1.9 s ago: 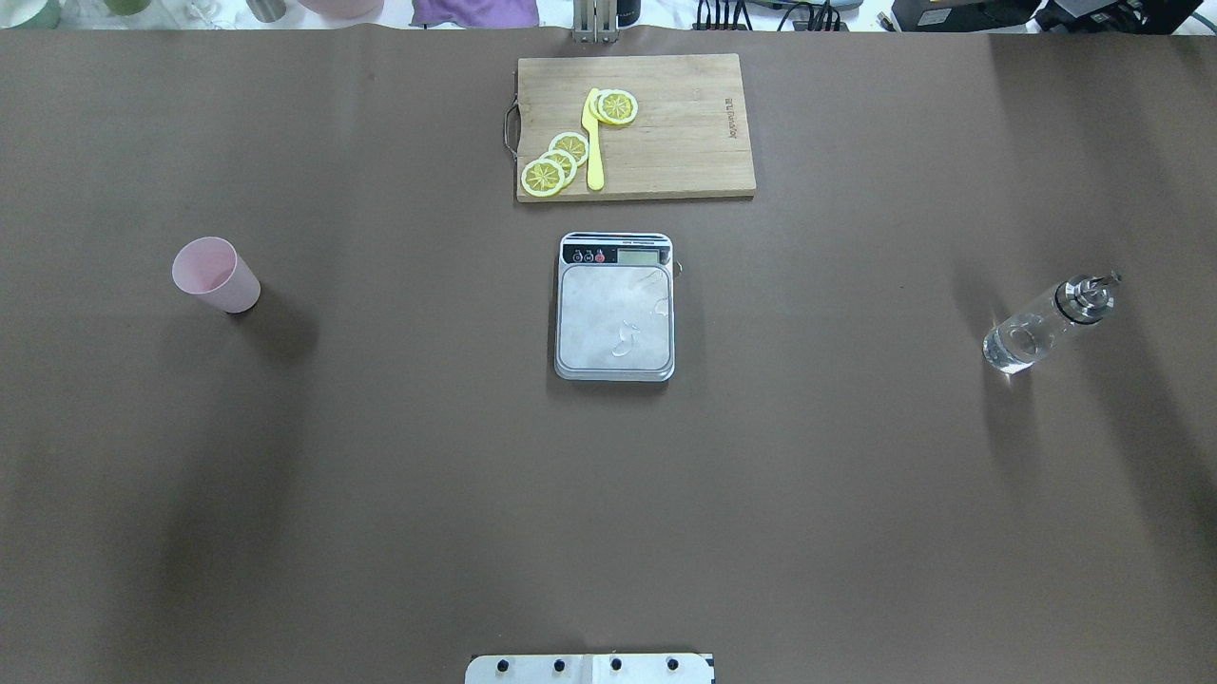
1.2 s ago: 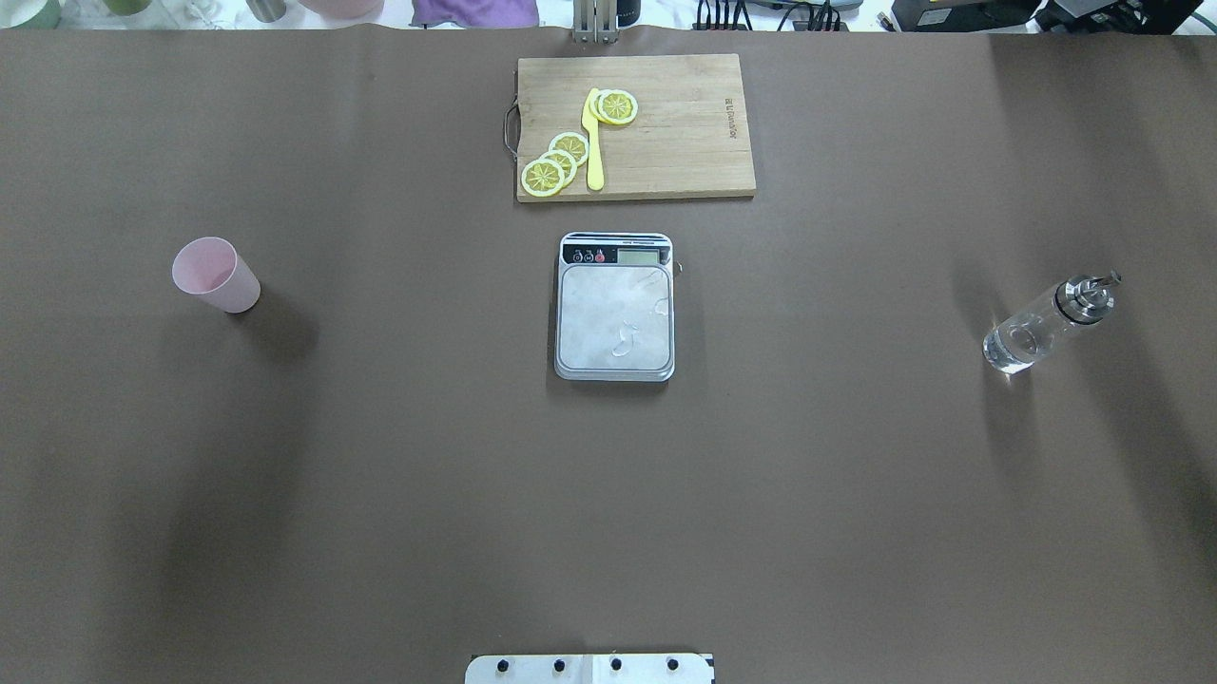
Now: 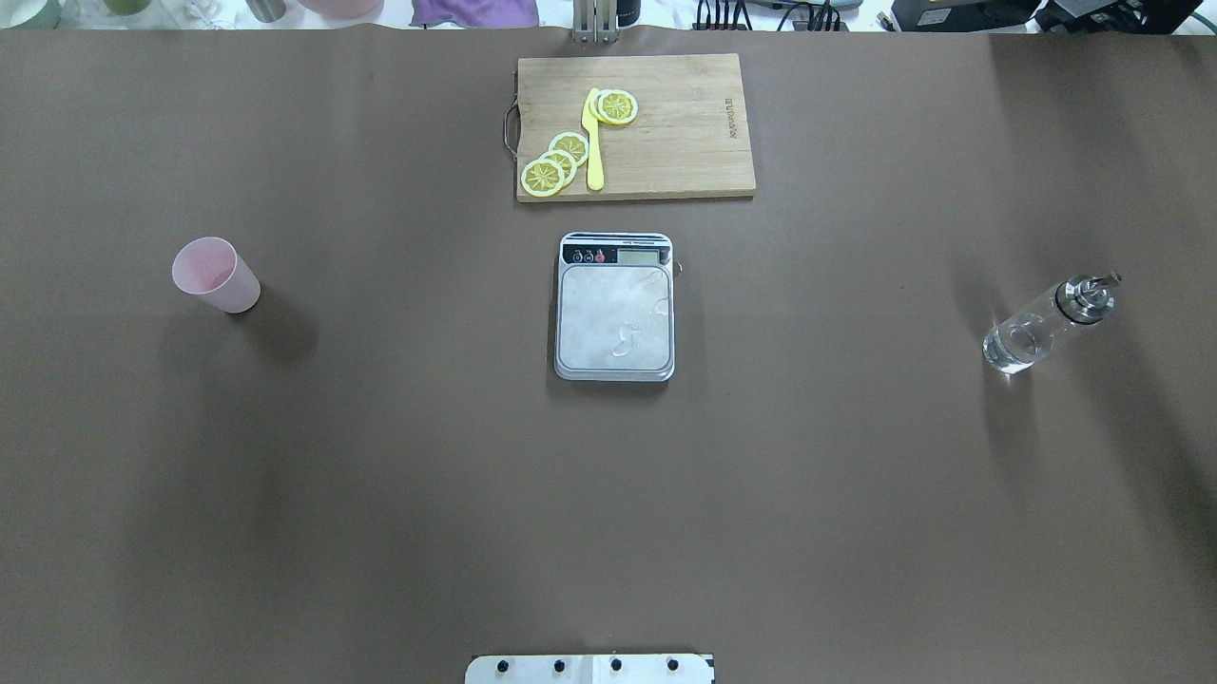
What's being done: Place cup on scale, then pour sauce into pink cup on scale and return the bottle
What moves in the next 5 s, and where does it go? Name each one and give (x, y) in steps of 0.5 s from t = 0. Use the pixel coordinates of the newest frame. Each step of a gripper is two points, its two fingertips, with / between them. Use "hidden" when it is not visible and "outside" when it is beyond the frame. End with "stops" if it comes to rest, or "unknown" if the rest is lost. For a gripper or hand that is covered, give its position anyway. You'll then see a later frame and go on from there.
robot's left gripper: outside outside/(9, 163) (11, 178)/(82, 189) (77, 214)/(145, 224) (116, 235)/(176, 245) (134, 243)/(188, 252) (158, 255)/(209, 261) (174, 262)/(209, 267) (186, 270)/(211, 274) (189, 273)/(205, 275) (200, 270)/(202, 270)

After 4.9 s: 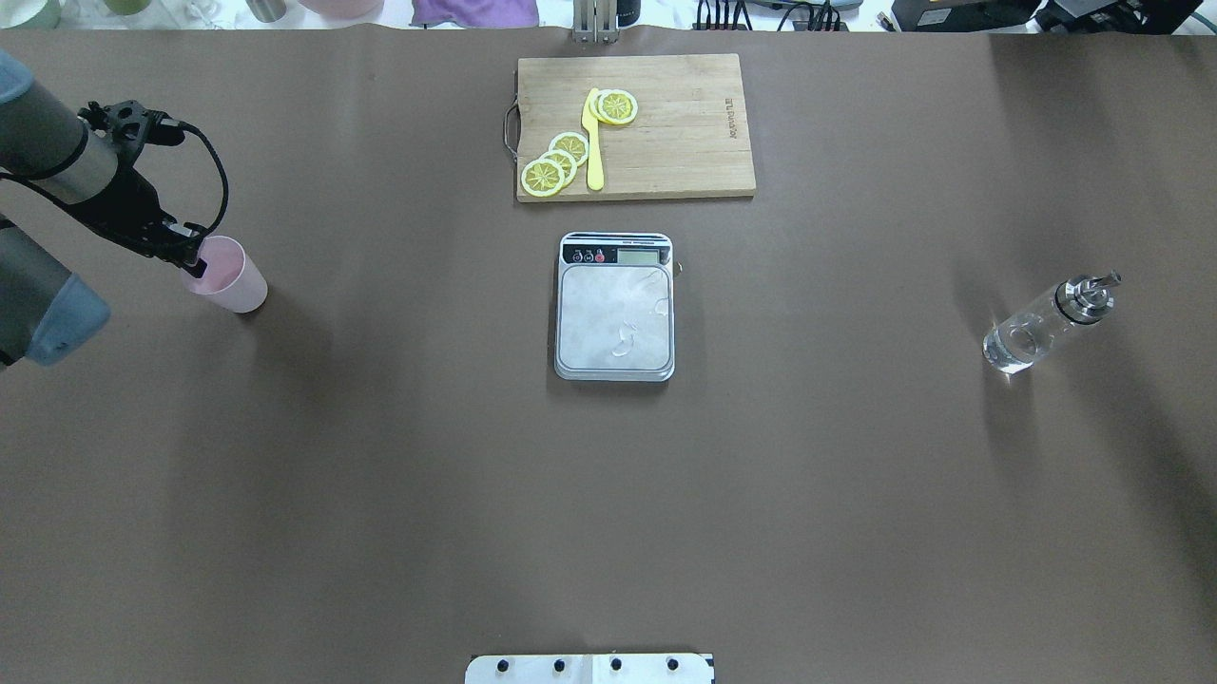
pink plastic cup: (226, 274) (235, 265) (285, 230) (358, 226) (416, 239) (474, 253) (527, 264) (559, 270) (583, 291) (590, 295) (594, 296)
robot's left gripper: (199, 270)/(202, 271) (208, 261)/(211, 262) (256, 227)/(259, 227) (329, 229)/(332, 229) (416, 253)/(419, 252) (463, 265)/(466, 265) (497, 262)/(500, 262) (528, 272)/(531, 272) (547, 289)/(549, 289) (555, 289)/(557, 288) (565, 296)/(567, 296)

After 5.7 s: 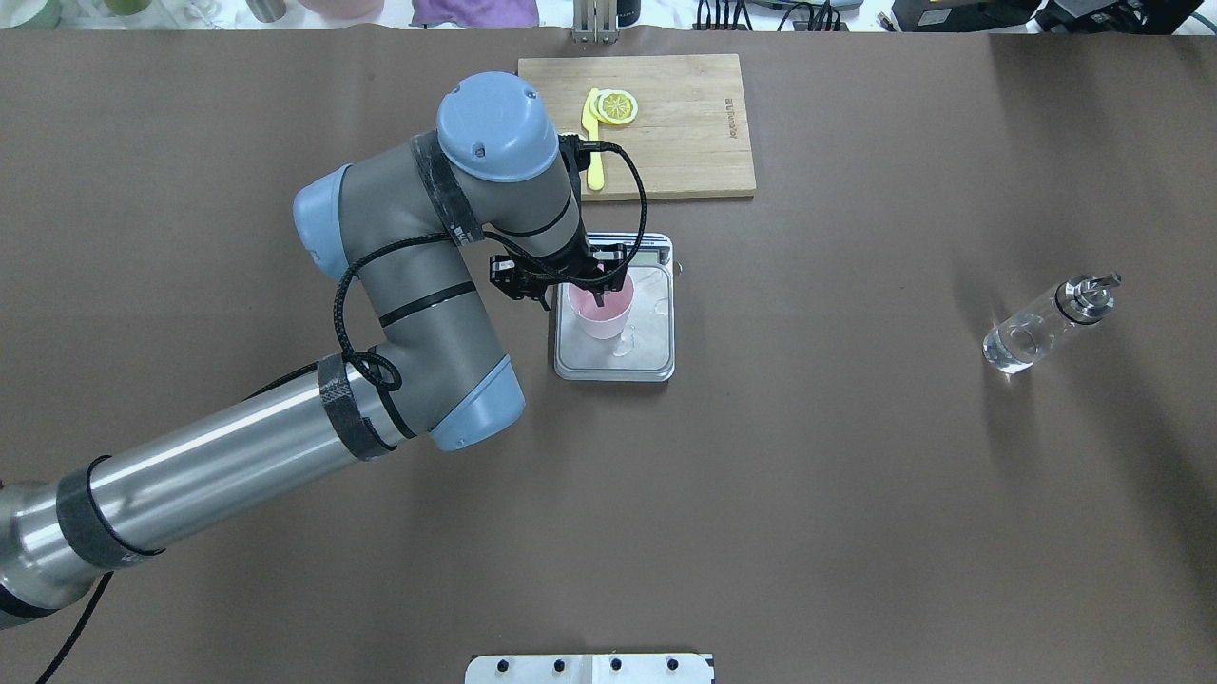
robot's left gripper: (550, 296)/(594, 293) (527, 279)/(601, 272) (453, 256)/(530, 252) (338, 207)/(415, 209) (280, 187)/(358, 192) (227, 182)/(306, 190) (147, 173)/(225, 189) (129, 175)/(206, 192) stops
robot's right gripper: outside outside outside outside outside outside outside outside (1177, 325)/(1201, 269) (1156, 332)/(1178, 278) (1127, 341)/(1148, 288)

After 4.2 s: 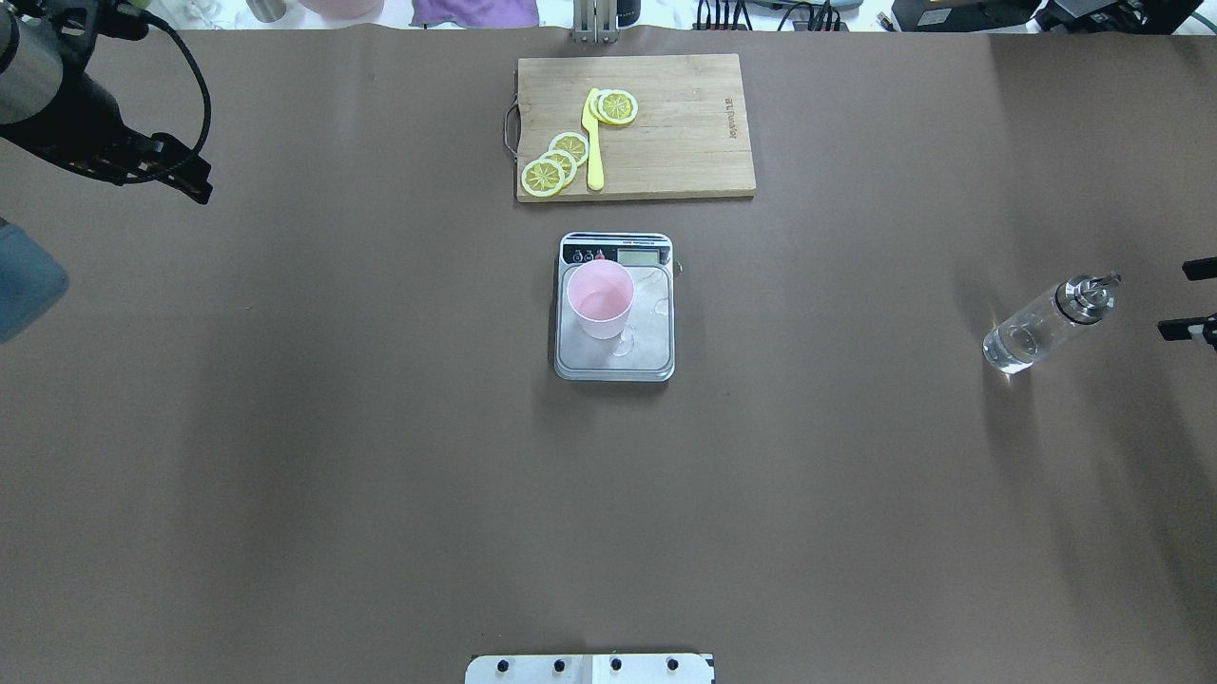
robot's right gripper: (1163, 329)/(1185, 273) (1144, 336)/(1165, 281) (1109, 341)/(1131, 288) (1086, 345)/(1109, 296) (1074, 353)/(1097, 303) (1072, 356)/(1093, 304) (1076, 358)/(1098, 305) (1060, 353)/(1084, 298) (1047, 359)/(1070, 304) stops

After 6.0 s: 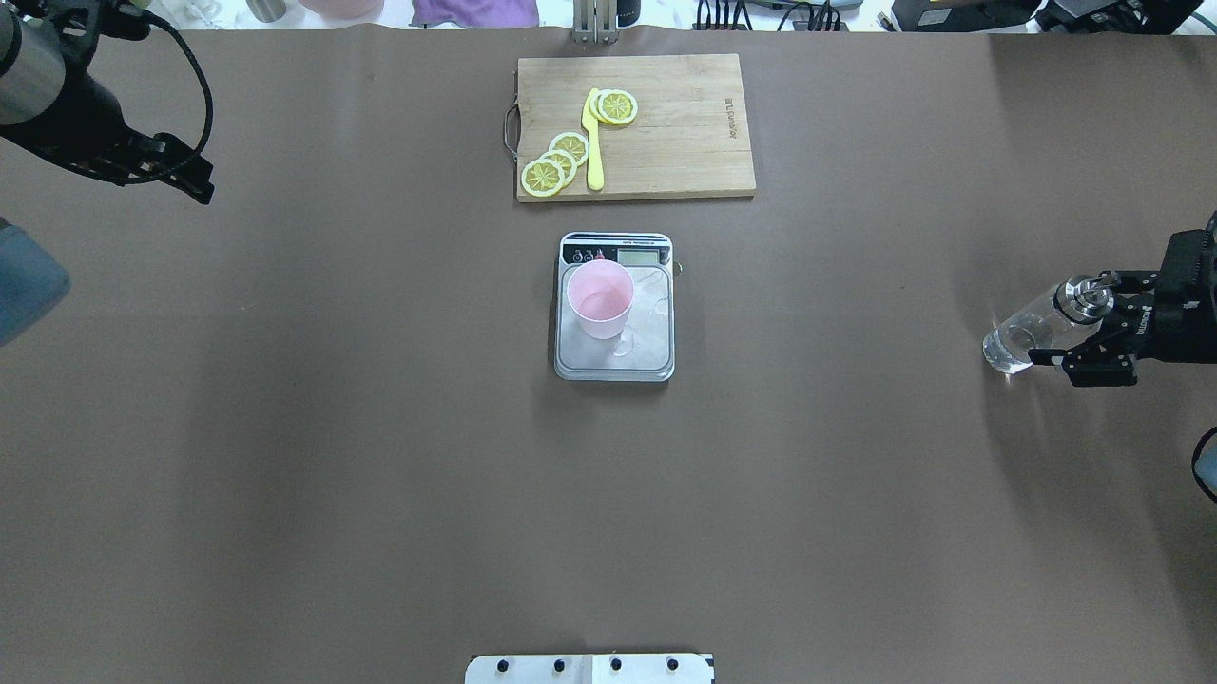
clear glass bottle with metal spout: (1046, 325) (1045, 322) (1045, 322) (1047, 322) (1047, 308) (1047, 290) (1046, 273) (1030, 250) (1000, 227) (942, 217) (912, 225)
robot's right gripper: (1030, 355)/(1052, 301) (1026, 352)/(1047, 298) (1026, 352)/(1046, 302) (1025, 347)/(1040, 310) (1018, 342)/(1033, 305) (1024, 329)/(1039, 294) (1026, 300)/(1043, 267) (1002, 281)/(1024, 247) (978, 266)/(1006, 225) (917, 261)/(947, 215) (895, 267)/(925, 216)

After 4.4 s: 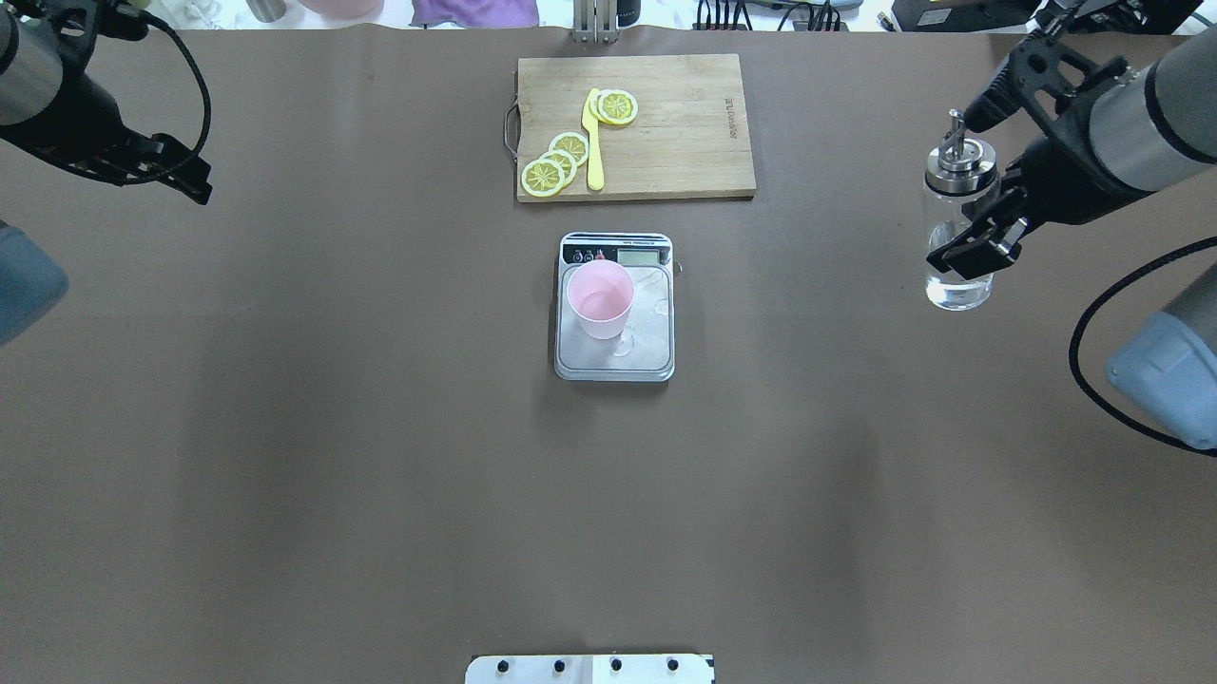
clear glass bottle with metal spout: (960, 220) (918, 221) (900, 229) (883, 233) (841, 223) (808, 216) (787, 213) (769, 211) (742, 225) (737, 251) (742, 260)
robot's left gripper: (126, 178)/(203, 195) (126, 178)/(203, 195) (121, 184)/(198, 201) (120, 187)/(196, 203) (118, 190)/(194, 206) (115, 193)/(192, 209) (114, 195)/(190, 210) stops
robot's right gripper: (935, 262)/(965, 219) (899, 261)/(929, 211) (887, 273)/(915, 218) (868, 275)/(894, 218) (844, 264)/(870, 206) (819, 248)/(843, 189) (793, 237)/(816, 178) (769, 242)/(789, 185) (756, 257)/(774, 200) (756, 285)/(772, 228) (771, 290)/(786, 232)

